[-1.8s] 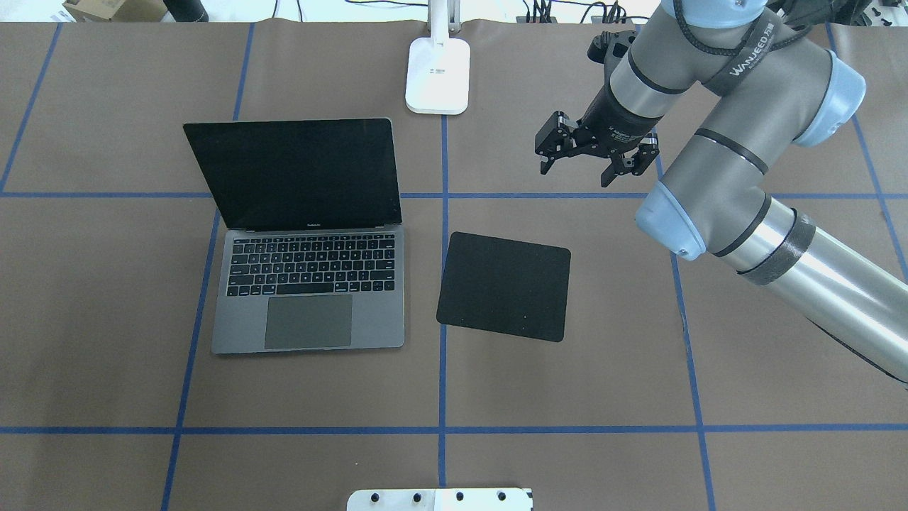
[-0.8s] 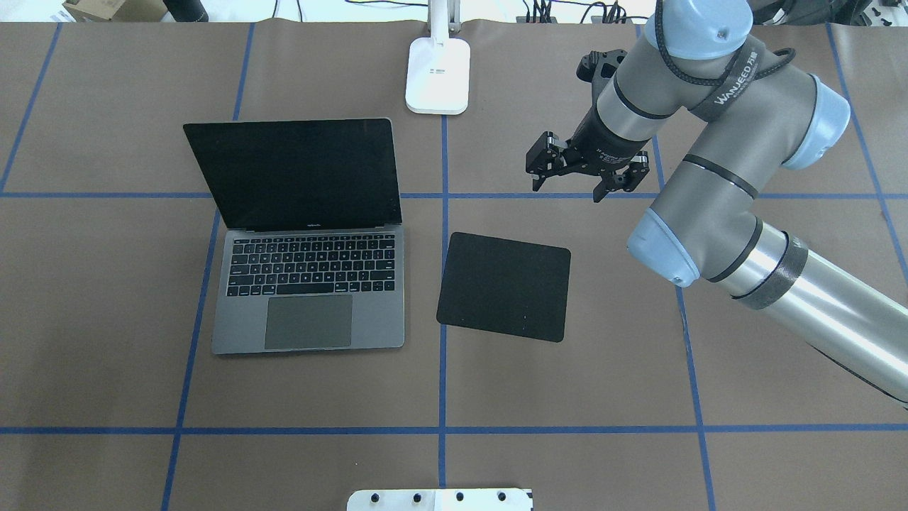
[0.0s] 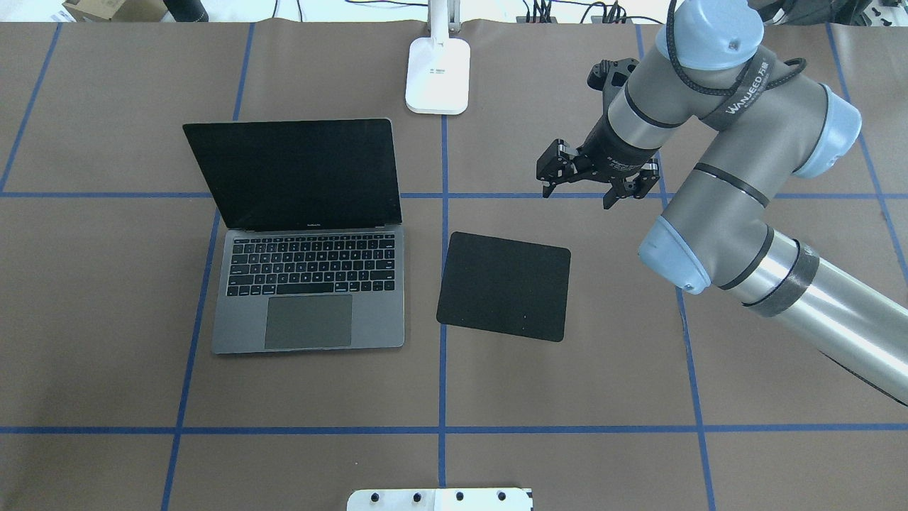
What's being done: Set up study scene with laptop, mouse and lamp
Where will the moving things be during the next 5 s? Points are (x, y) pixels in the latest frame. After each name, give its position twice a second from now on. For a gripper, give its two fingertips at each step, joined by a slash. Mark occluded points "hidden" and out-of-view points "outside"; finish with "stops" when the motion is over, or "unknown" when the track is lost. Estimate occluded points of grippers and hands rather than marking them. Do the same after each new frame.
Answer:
robot's right gripper: (547, 194)/(602, 204) (547, 195)/(602, 205) (545, 199)/(600, 208) (542, 202)/(597, 211) (540, 205)/(595, 213) (540, 207)/(595, 215) (539, 209)/(595, 216) (541, 210)/(597, 218) (541, 211)/(597, 218) (539, 212)/(594, 219) (563, 200)/(618, 207)

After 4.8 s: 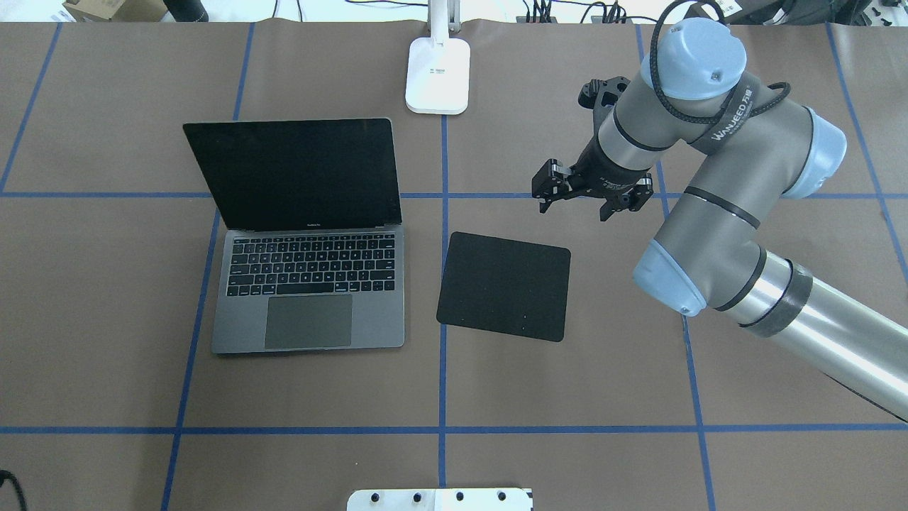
white computer mouse: hidden (243, 481) (381, 404) (457, 326) (502, 277) (499, 271) (495, 273) (495, 277) (494, 280) hidden (492, 281)
robot's left gripper: outside (234, 501)/(273, 488) (368, 422)/(407, 406) (456, 337)/(492, 322) (489, 291)/(524, 281) (484, 285)/(519, 280) (477, 284)/(511, 281) (477, 283)/(511, 281) (476, 288)/(510, 286) (472, 290)/(519, 288) (463, 275)/(516, 272)
robot's right gripper: (545, 208)/(600, 215) (602, 189)/(657, 193) (707, 185)/(763, 185) (831, 204)/(889, 200) (904, 218)/outside outside stops

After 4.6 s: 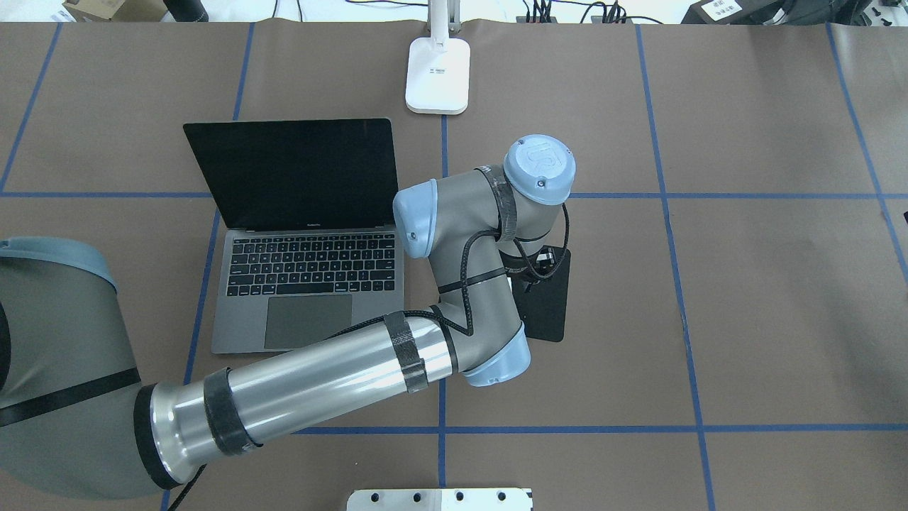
robot's left gripper: (470, 288)/(522, 286) (447, 273)/(501, 269) (319, 283)/(379, 284) (90, 287)/(154, 298) outside outside outside outside outside stops

